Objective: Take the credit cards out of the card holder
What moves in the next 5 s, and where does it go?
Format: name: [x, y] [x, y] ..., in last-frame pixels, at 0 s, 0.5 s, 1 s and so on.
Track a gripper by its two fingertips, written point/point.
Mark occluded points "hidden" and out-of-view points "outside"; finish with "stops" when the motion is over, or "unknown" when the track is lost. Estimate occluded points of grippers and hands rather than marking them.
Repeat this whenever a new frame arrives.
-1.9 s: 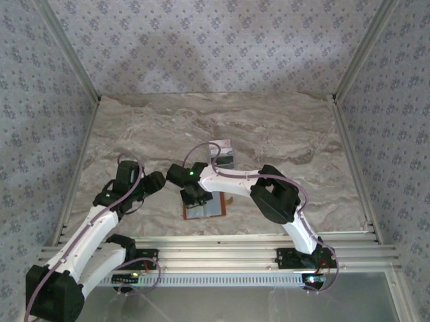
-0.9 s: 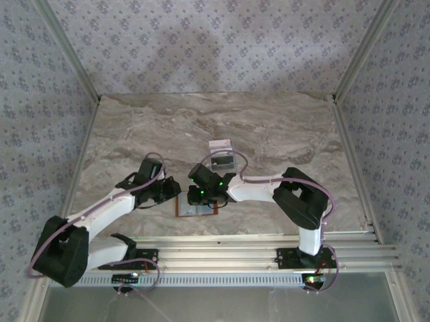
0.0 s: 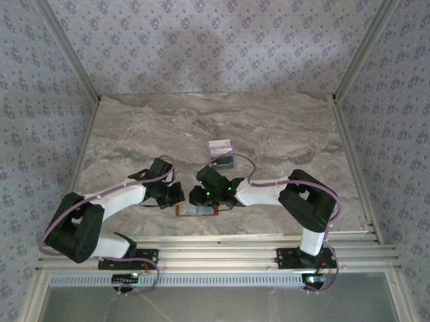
robot's left gripper: [183, 200]/[183, 200] [188, 198]/[189, 198] [203, 202]/[204, 202] [209, 202]/[209, 202] [185, 193]/[187, 193] [180, 205]/[181, 205] [183, 203]/[184, 202] stops
robot's right gripper: [191, 199]/[195, 199] [195, 195]/[203, 196] [222, 187]/[231, 189] [225, 189]/[234, 191] [207, 195]/[214, 196] [193, 197]/[198, 197] [197, 201]/[201, 201] [196, 201]/[200, 201] [196, 200]/[198, 201] [194, 198]/[194, 198] [199, 198]/[200, 198]

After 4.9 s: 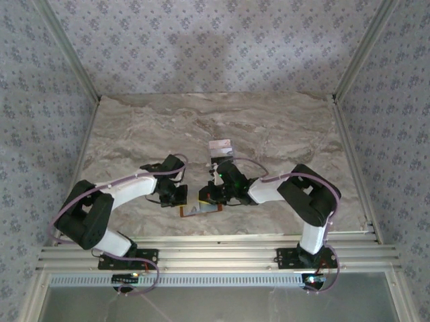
robot's left gripper: [184, 204]/[184, 204] [183, 204]/[183, 204] [186, 202]/[187, 202] [187, 204]/[187, 204] [186, 204]/[186, 204] [184, 204]/[184, 204] [184, 204]/[185, 204] [185, 204]/[185, 204] [185, 204]/[185, 204] [185, 203]/[185, 203] [177, 192]/[179, 192]
robot's right gripper: [198, 198]/[198, 199] [201, 198]/[202, 198] [198, 200]/[199, 200] [198, 200]/[199, 200] [198, 200]/[199, 200] [198, 200]/[199, 200] [199, 200]/[199, 200] [203, 199]/[203, 200] [200, 199]/[202, 200] [208, 196]/[208, 196] [226, 175]/[226, 175]

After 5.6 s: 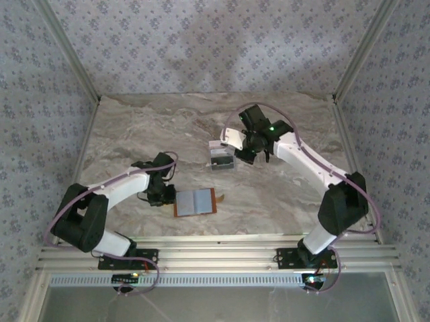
robot's right gripper: [238, 152]/[238, 152] [225, 145]/[225, 145] [225, 152]/[225, 152] [223, 147]/[223, 147] [222, 145]/[222, 144] [222, 153]/[222, 152] [221, 158]/[221, 157] [221, 152]/[220, 147] [219, 150]/[220, 144] [209, 168]/[212, 166] [193, 193]/[200, 191]

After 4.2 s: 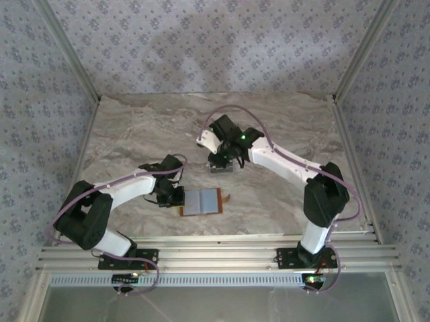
robot's left gripper: [179, 205]/[181, 205] [171, 196]/[173, 195] [164, 196]/[167, 194] [162, 193]/[165, 190] [162, 193]/[166, 191] [172, 195]/[174, 193] [180, 199]/[182, 198] [185, 205]/[186, 204] [186, 203]/[186, 202] [192, 198]/[193, 198] [212, 200]/[213, 200]
robot's right gripper: [213, 159]/[216, 155] [203, 181]/[208, 179] [188, 194]/[196, 193] [186, 200]/[198, 198] [188, 200]/[194, 199] [191, 200]/[193, 199] [190, 198]/[192, 198] [192, 201]/[195, 201] [205, 197]/[213, 198] [224, 195]/[232, 196] [231, 190]/[239, 192]

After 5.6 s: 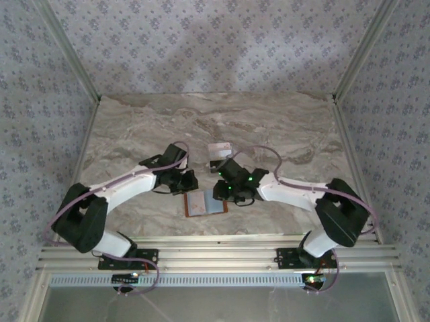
brown card holder: [206, 203] [206, 203] [208, 203] [207, 202] [207, 202] [209, 202] [210, 203] [210, 203] [206, 202] [200, 202] [197, 201]
pale pink credit card: [197, 203] [197, 203] [199, 204] [198, 204] [199, 203] [201, 203] [205, 203] [209, 202] [215, 191] [224, 173] [226, 161]
robot's left gripper: [196, 189]/[197, 188] [189, 202]/[190, 201] [191, 206]/[192, 206] [191, 206]/[192, 206] [192, 206]/[192, 206] [193, 206]/[194, 206] [194, 206]/[194, 205] [194, 206]/[195, 205] [191, 205]/[192, 205] [179, 204]/[182, 203] [176, 193]/[182, 192]
robot's right gripper: [217, 195]/[224, 196] [200, 196]/[206, 197] [200, 200]/[206, 201] [201, 199]/[205, 200] [201, 198]/[202, 198] [205, 198]/[205, 198] [208, 196]/[209, 196] [208, 198]/[209, 198] [222, 193]/[222, 193] [231, 173]/[231, 172] [233, 158]/[233, 158]

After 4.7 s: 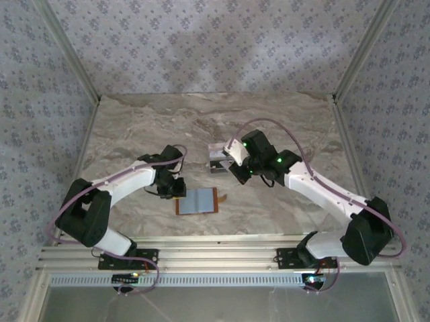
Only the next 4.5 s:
pale pink credit card: [228, 166] [225, 159] [222, 151] [220, 146] stops
robot's left gripper: [179, 197]/[183, 196] [173, 190]/[181, 189] [171, 189]/[179, 189] [168, 191]/[177, 190] [168, 192]/[176, 191] [166, 191]/[176, 189] [144, 176]/[168, 171] [121, 161]/[145, 158] [111, 162]/[134, 156] [121, 157]/[144, 154]
robot's right gripper: [232, 167]/[232, 167] [231, 155]/[231, 155] [224, 143]/[224, 143] [221, 141]/[221, 141] [220, 149]/[220, 146] [220, 136]/[220, 129] [237, 145]/[250, 125] [282, 160]/[305, 155] [285, 157]/[307, 157] [285, 154]/[308, 154]

